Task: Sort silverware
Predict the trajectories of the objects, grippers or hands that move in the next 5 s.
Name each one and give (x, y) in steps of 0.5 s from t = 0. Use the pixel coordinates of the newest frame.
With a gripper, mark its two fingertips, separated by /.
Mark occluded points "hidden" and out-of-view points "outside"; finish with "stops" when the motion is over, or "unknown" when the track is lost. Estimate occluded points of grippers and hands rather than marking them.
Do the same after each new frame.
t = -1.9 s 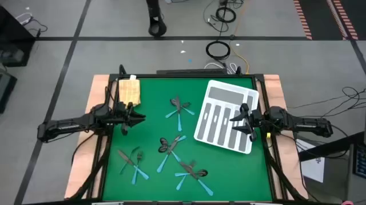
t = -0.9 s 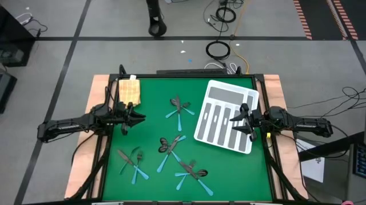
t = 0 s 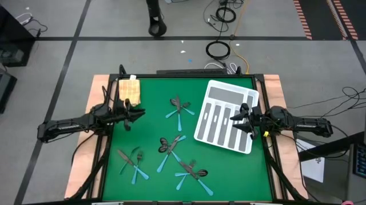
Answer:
blue-handled fork: (137, 167) (137, 167) (137, 167) (137, 167) (137, 167) (137, 167) (137, 167) hidden (144, 160) hidden (204, 116)
robot's left gripper: (146, 111)/(146, 114) (140, 102)/(140, 105) (133, 94)/(133, 97) (143, 100)/(144, 102) (170, 109)/(172, 112) (149, 130)/(153, 133) (138, 156)/(143, 157) (135, 163)/(140, 165) (143, 159)/(143, 160) (175, 113)/(175, 113) (204, 105)/(204, 105)
robot's right gripper: (232, 125)/(230, 119) (241, 106)/(239, 101) (245, 104)/(241, 100) (242, 102)/(240, 98) (235, 104)/(235, 100) (231, 111)/(231, 107) stops

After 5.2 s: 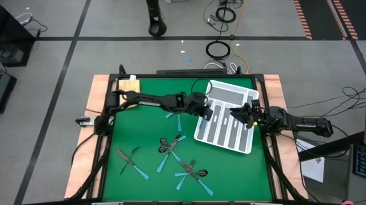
blue-handled knife: (178, 113) (178, 113) (178, 113) (178, 113) (178, 113) (178, 113) (178, 113) (187, 112) (195, 110) (203, 112) (211, 117)
robot's left gripper: (208, 111)/(209, 111) (205, 111)/(208, 113) (179, 103)/(183, 105) (177, 112)/(182, 114) (178, 113)/(183, 114) (178, 114)/(182, 115) (178, 115)/(180, 116) (181, 116)/(182, 116) (190, 113)/(191, 113) (204, 109)/(205, 109) (215, 117)/(215, 117)

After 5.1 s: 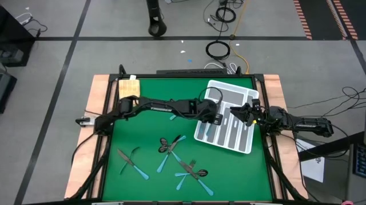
robot's left gripper: (214, 118)/(215, 118) (213, 119)/(215, 120) (214, 120)/(216, 121) (211, 123)/(213, 125) (211, 122)/(214, 125) (198, 103)/(202, 108) (178, 106)/(182, 112) (169, 118)/(173, 124) (160, 120)/(165, 126) (148, 119)/(153, 126) (147, 121)/(152, 128)
robot's right gripper: (231, 111)/(230, 108) (231, 111)/(230, 108) (231, 111)/(230, 108) (231, 111)/(230, 108) (230, 111)/(230, 108) (230, 111)/(230, 108) (230, 111)/(230, 108) (233, 130)/(229, 125) (217, 145)/(216, 138) (202, 170)/(202, 162) (195, 180)/(197, 172)

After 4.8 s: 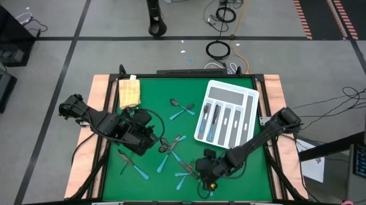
blue-handled knife: (196, 178) (196, 178) (198, 177) (198, 177) (198, 176) (204, 166) (214, 140) (216, 121) stops
blue-handled spoon: (192, 174) (192, 174) (193, 170) (194, 169) (194, 169) hidden (199, 167) stops
robot's left gripper: (148, 120)/(153, 126) (147, 122)/(152, 130) (148, 121)/(152, 129) (148, 121)/(152, 129) (148, 121)/(152, 129) (148, 120)/(152, 128) (148, 116)/(153, 123) (146, 111)/(151, 119) (145, 110)/(150, 117) (145, 110)/(150, 118) (144, 116)/(149, 124)
robot's right gripper: (198, 178)/(199, 170) (191, 181)/(194, 174) (193, 177)/(197, 171) (194, 174)/(197, 170) (196, 175)/(197, 172) (197, 174)/(197, 174) (224, 127)/(224, 127) (218, 116)/(218, 116) (215, 115)/(215, 115) (212, 116)/(216, 116) (217, 108)/(222, 108)

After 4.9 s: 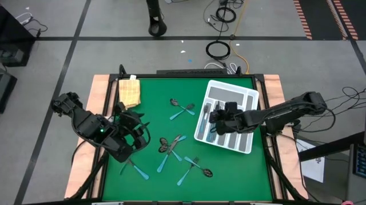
blue-handled knife: (169, 153) (169, 153) (169, 153) (169, 153) (169, 153) (169, 153) (169, 153) (169, 153) (169, 150) (168, 142) (199, 131)
robot's left gripper: (144, 114)/(149, 122) (144, 117)/(148, 125) (144, 117)/(148, 125) (142, 123)/(146, 131) (137, 136)/(139, 145) (133, 143)/(135, 153) stops
robot's right gripper: (215, 109)/(219, 109) (217, 114)/(218, 114) (213, 116)/(213, 116) (195, 130)/(195, 130) (175, 155)/(172, 148) (170, 159)/(166, 153) (167, 158)/(163, 153) (168, 157)/(165, 153) (166, 153)/(166, 153) (168, 144)/(168, 144) (198, 122)/(198, 122)

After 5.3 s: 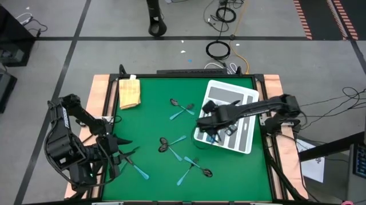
blue-handled knife: (133, 164) (133, 164) (133, 164) (133, 164) (133, 164) (133, 164) (133, 164) (133, 164) (135, 163) (141, 160) (146, 157)
robot's left gripper: (133, 142)/(135, 151) (136, 136)/(139, 145) (137, 134)/(140, 143) (137, 133)/(141, 141) (130, 152)/(137, 156) (141, 165)/(147, 169) (134, 164)/(133, 172) (132, 163)/(129, 170) (135, 160)/(131, 166) (133, 163)/(133, 164) (150, 158)/(150, 159)
robot's right gripper: (218, 117)/(218, 117) (219, 124)/(219, 124) (218, 125)/(217, 125) (219, 124)/(214, 120) (212, 115)/(211, 107) (228, 108)/(228, 100) (227, 108)/(228, 100) (225, 109)/(226, 101) (224, 109)/(225, 101) (224, 109)/(225, 101) (227, 107)/(229, 99)

